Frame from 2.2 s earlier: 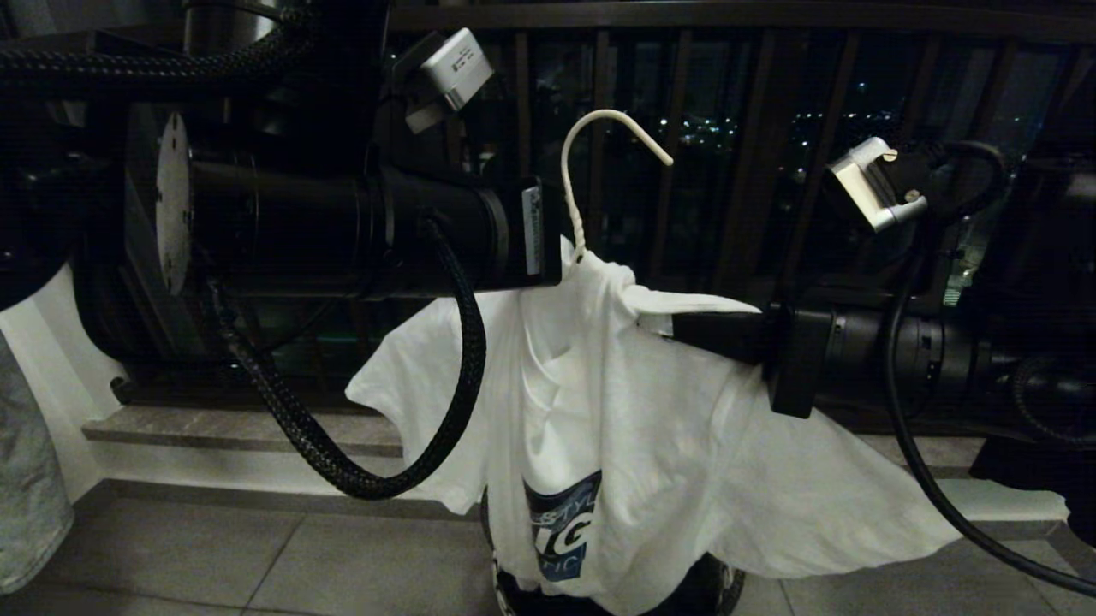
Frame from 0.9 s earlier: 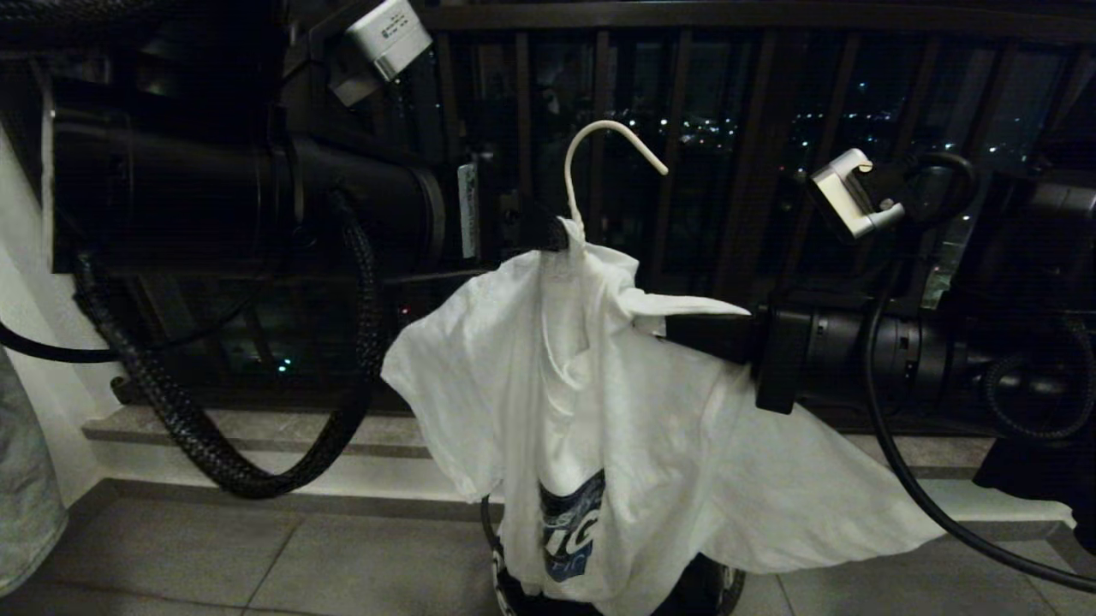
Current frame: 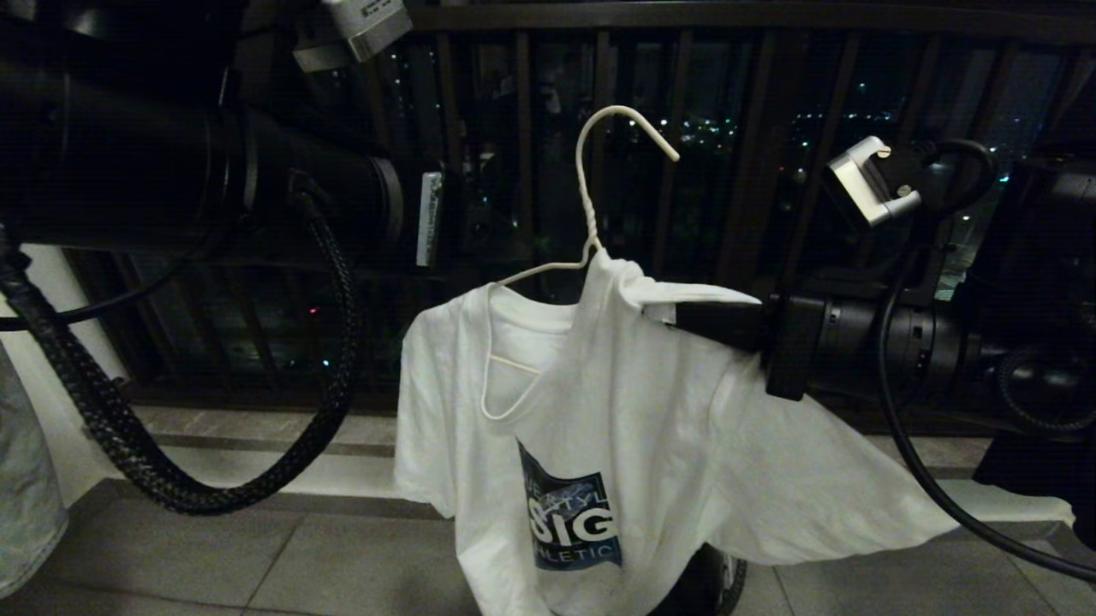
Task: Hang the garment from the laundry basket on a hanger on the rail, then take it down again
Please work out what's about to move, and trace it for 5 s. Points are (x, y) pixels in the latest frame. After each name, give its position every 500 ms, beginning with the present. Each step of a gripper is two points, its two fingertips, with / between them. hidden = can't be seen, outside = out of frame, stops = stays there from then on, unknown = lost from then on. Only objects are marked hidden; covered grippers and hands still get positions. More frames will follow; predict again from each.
robot's left gripper: (412, 231)/(530, 240) (349, 223)/(398, 230) (357, 263)/(359, 264) (374, 266)/(378, 286) (405, 275)/(409, 310) (435, 274)/(441, 317) (459, 277)/(461, 323) (479, 277)/(478, 322) (512, 284)/(511, 330) (525, 285)/(526, 330) (534, 287)/(538, 331)

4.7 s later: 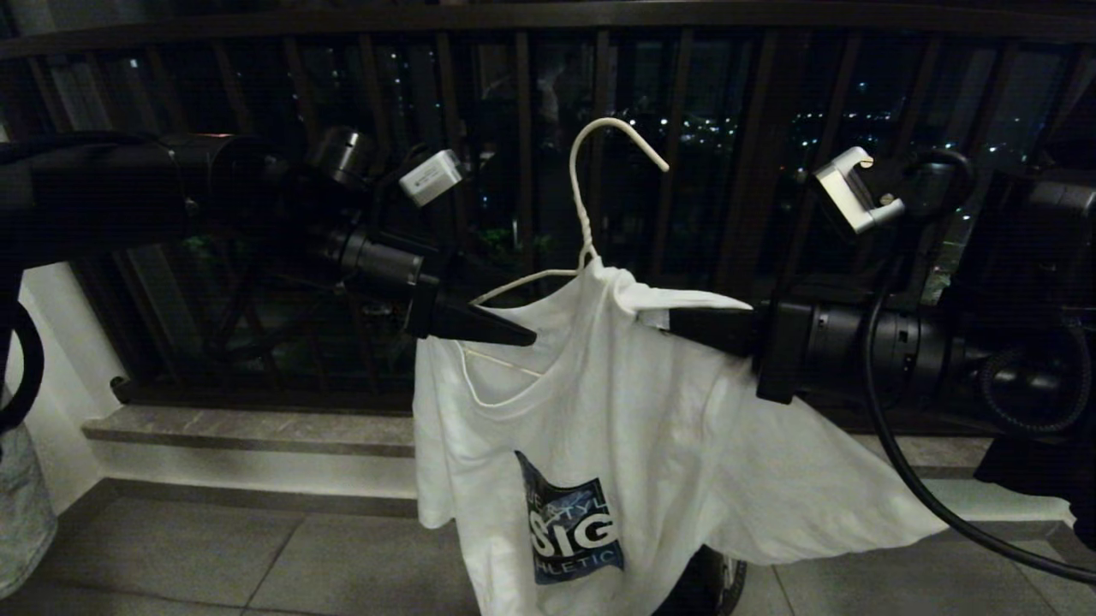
white printed T-shirt: (632, 455) (632, 455) (632, 456) (630, 456) (624, 453) (618, 450) (607, 441) (594, 429) (574, 416) (548, 413) (525, 418)
white wire hanger: (582, 296) (582, 296) (582, 298) (581, 298) (577, 293) (572, 288) (568, 275) (563, 255) (551, 239) (536, 238) (526, 243)
robot's left gripper: (530, 286)/(532, 332) (541, 293)/(545, 338) (546, 299)/(549, 335) (547, 313)/(547, 319) (544, 310)/(545, 316) (534, 299)/(535, 305) (519, 286)/(520, 291) (513, 274)/(514, 279) (504, 267)/(506, 271) (472, 263)/(475, 264) (467, 270)/(470, 270)
robot's right gripper: (643, 317)/(645, 316) (643, 317)/(645, 316) (643, 317)/(645, 316) (644, 314)/(646, 313) (641, 319)/(643, 318) (634, 324)/(650, 317) (677, 292)/(705, 285) (744, 246)/(769, 243) (775, 244)/(776, 244) (804, 271)/(804, 271) (797, 290)/(798, 290)

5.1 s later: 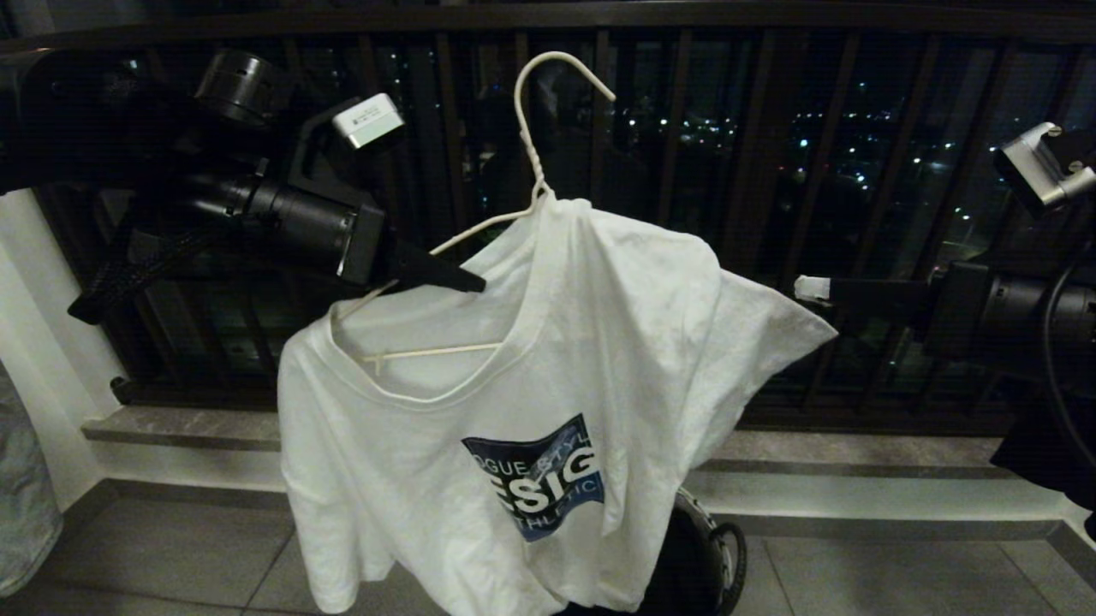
white printed T-shirt: (519, 419) (490, 455) (509, 474) (500, 491) (506, 514) (512, 536) (520, 553) (527, 566) (531, 574) (532, 578) (535, 582)
white wire hanger: (524, 245) (523, 277) (536, 293) (533, 307) (539, 318) (546, 330) (553, 343) (561, 358) (566, 366) stops
robot's left gripper: (477, 278)/(480, 278) (493, 311)/(495, 311) (506, 334)/(508, 335) (505, 347)/(507, 349) (505, 355)/(507, 357) (511, 370)/(512, 373) (522, 391)/(523, 395) (531, 410)/(532, 414) (532, 414)/(533, 418) (533, 415)/(534, 419) (537, 425)/(538, 429)
robot's right gripper: (799, 291)/(800, 291) (845, 263)/(846, 263) (866, 252)/(867, 252) (869, 250)/(869, 250) (868, 251)/(869, 251) (865, 256)/(866, 256) (861, 261)/(861, 261) (856, 267)/(857, 267) stops

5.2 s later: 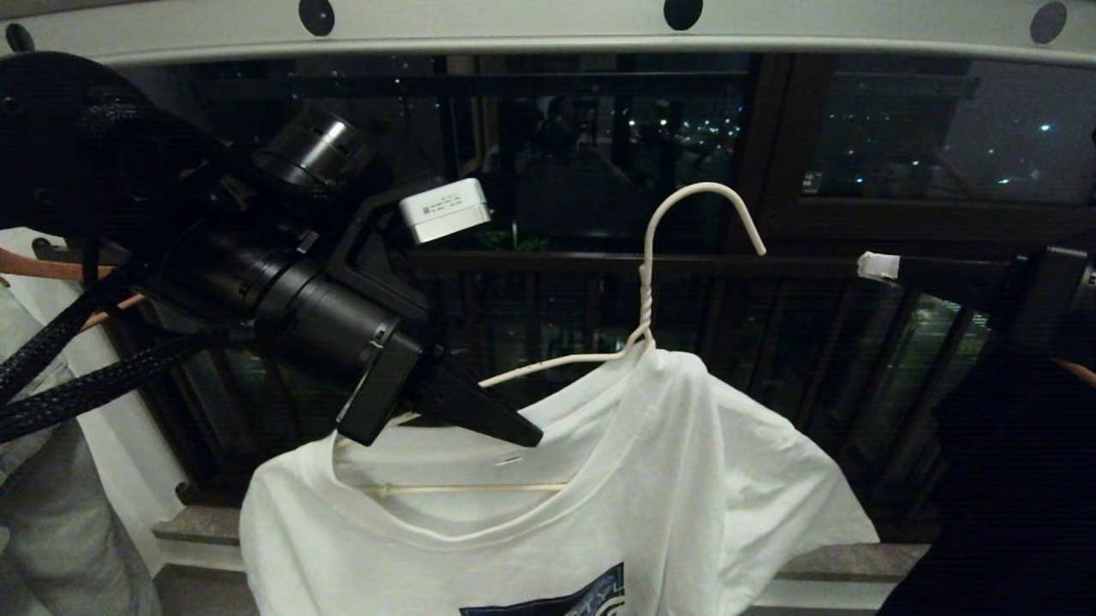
white printed T-shirt: (536, 583) (473, 563) (424, 556) (391, 547) (420, 529) (428, 528) (454, 490) (478, 454) (493, 433) (500, 434) (510, 441)
white wire hanger: (570, 375) (514, 352) (466, 342) (432, 326) (450, 288) (458, 281) (481, 240) (504, 207) (522, 194) (533, 201) (545, 212)
robot's left gripper: (537, 424)/(539, 428) (490, 389)/(492, 392) (435, 403)/(437, 406) (415, 366)/(418, 369) (432, 351)/(434, 355) (432, 342)/(435, 347) (457, 309)/(461, 313) (481, 264)/(486, 267) (500, 235)/(505, 237) (514, 255)/(518, 257) (523, 261)/(528, 264)

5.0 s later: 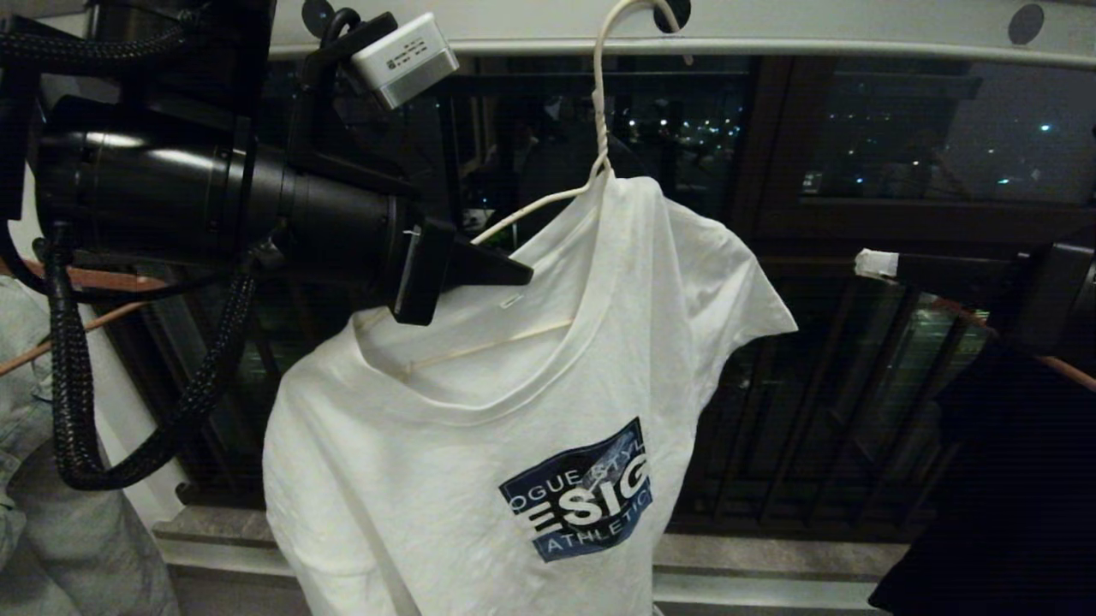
white printed T-shirt: (510, 441) (507, 441) (525, 451) (564, 469) (561, 467) (557, 466) (570, 467) (586, 470) (602, 472) (609, 476) (599, 476)
white wire hanger: (545, 212) (542, 210) (561, 224) (600, 254) (604, 257) (607, 260) (613, 266) (618, 274) (624, 281) (633, 287) (625, 280)
robot's left gripper: (523, 261)/(528, 264) (522, 260)/(527, 263) (519, 262)/(533, 271) (499, 246)/(553, 281) (456, 244)/(504, 277) (383, 341)/(386, 343) (380, 353)/(382, 355) (455, 258)/(458, 258) (489, 207)/(492, 206) (505, 213)/(509, 213) (503, 196)/(506, 196)
robot's right gripper: (856, 268)/(856, 268) (856, 268)/(857, 268) (856, 268)/(856, 268) (856, 268)/(856, 268) (859, 261)/(860, 261) (885, 195)/(885, 195) (847, 201)/(847, 201) (811, 261)/(811, 262) (705, 347)/(706, 346) (613, 422)/(614, 421) (582, 423)/(583, 422)

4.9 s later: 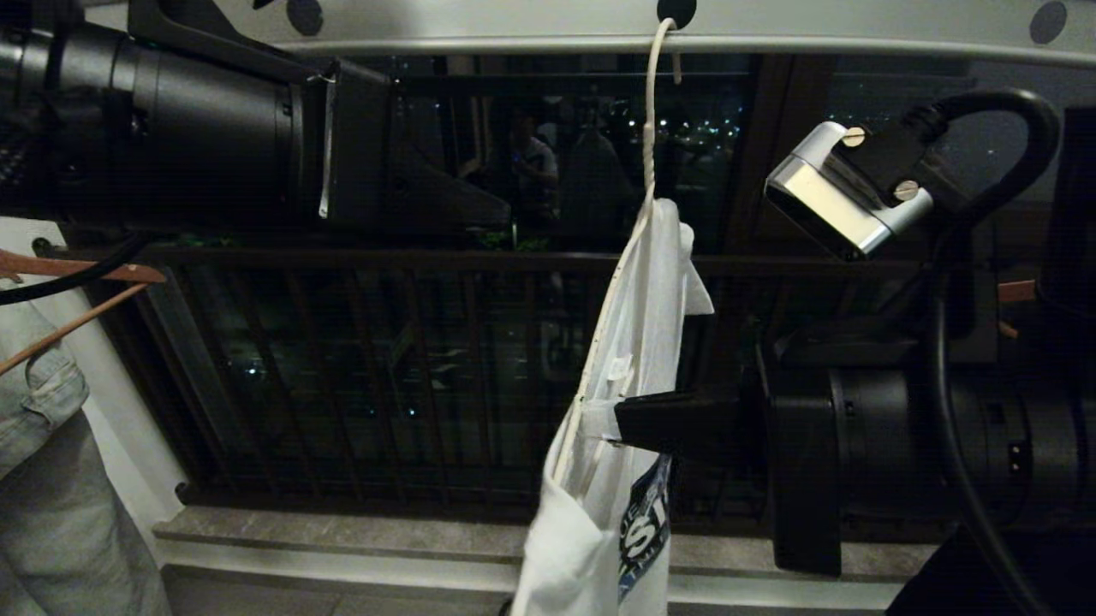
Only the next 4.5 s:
white printed T-shirt: (603, 476) (577, 476) (565, 473) (563, 475) (562, 477) (564, 473) (555, 470) (544, 471) (541, 475) (536, 477)
white wire hanger: (627, 282) (615, 268) (608, 258) (605, 258) (604, 262) (603, 260) (592, 256) (580, 257) (577, 261) (572, 264)
robot's left gripper: (502, 203)/(506, 202) (523, 184)/(527, 183) (540, 168)/(584, 161) (591, 152)/(704, 144) (600, 160)/(734, 159) (649, 145)/(710, 143) (654, 142)/(666, 142) (647, 135)/(658, 134) (640, 148)/(652, 148) (637, 153)/(648, 153)
robot's right gripper: (582, 424)/(584, 423) (603, 432)/(605, 431) (687, 400)/(688, 399) (748, 333)/(749, 333) (763, 316)/(764, 316) (786, 291)/(787, 292) (805, 279)/(806, 280) (793, 273)/(794, 273) (797, 266)/(801, 265) (783, 293)/(802, 274)

